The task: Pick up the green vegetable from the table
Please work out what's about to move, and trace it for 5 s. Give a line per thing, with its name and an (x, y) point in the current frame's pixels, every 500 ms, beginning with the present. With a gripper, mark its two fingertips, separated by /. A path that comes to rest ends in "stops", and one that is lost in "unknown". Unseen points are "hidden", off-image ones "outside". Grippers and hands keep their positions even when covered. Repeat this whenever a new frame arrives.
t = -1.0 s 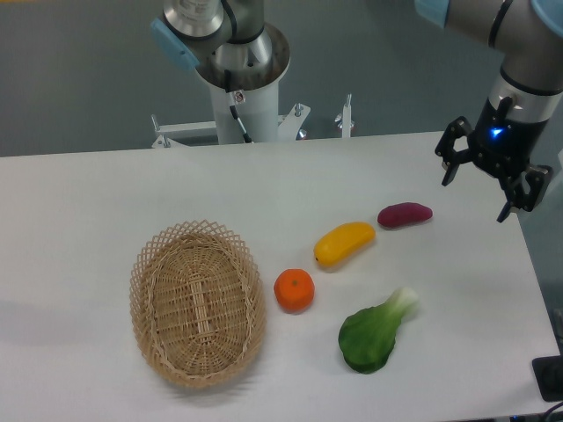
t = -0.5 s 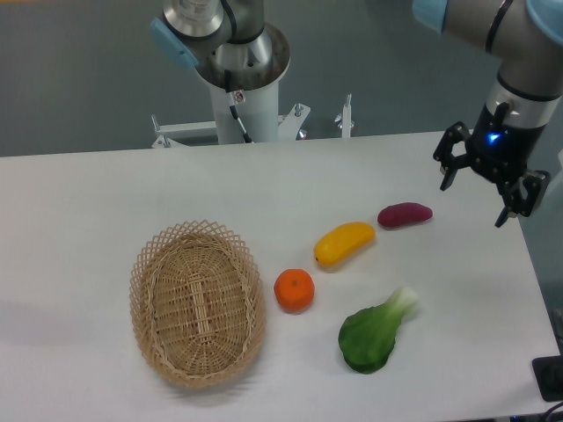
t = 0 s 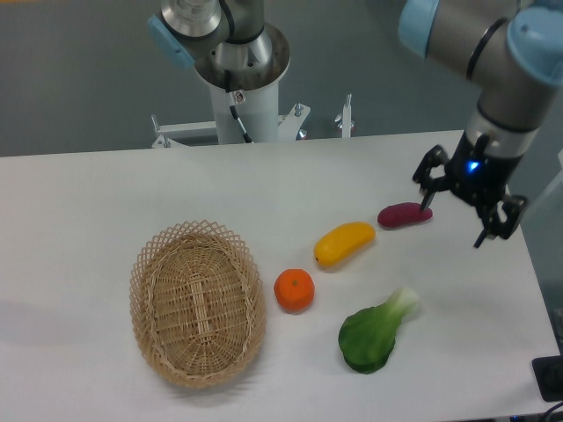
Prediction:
green bok choy: (375, 333) (375, 333) (375, 333) (375, 333) (375, 333) (375, 333) (375, 333) (375, 334) (380, 335) (381, 341) (364, 348)
gripper: (472, 242)/(423, 209) (438, 283)/(393, 251) (428, 313)/(387, 281) (423, 312)/(384, 283) (417, 316)/(378, 288) (415, 312)/(377, 284) (412, 316)/(373, 289) (406, 314)/(382, 297) (404, 308)/(390, 299) (420, 307)/(404, 299) (387, 317)/(368, 311)

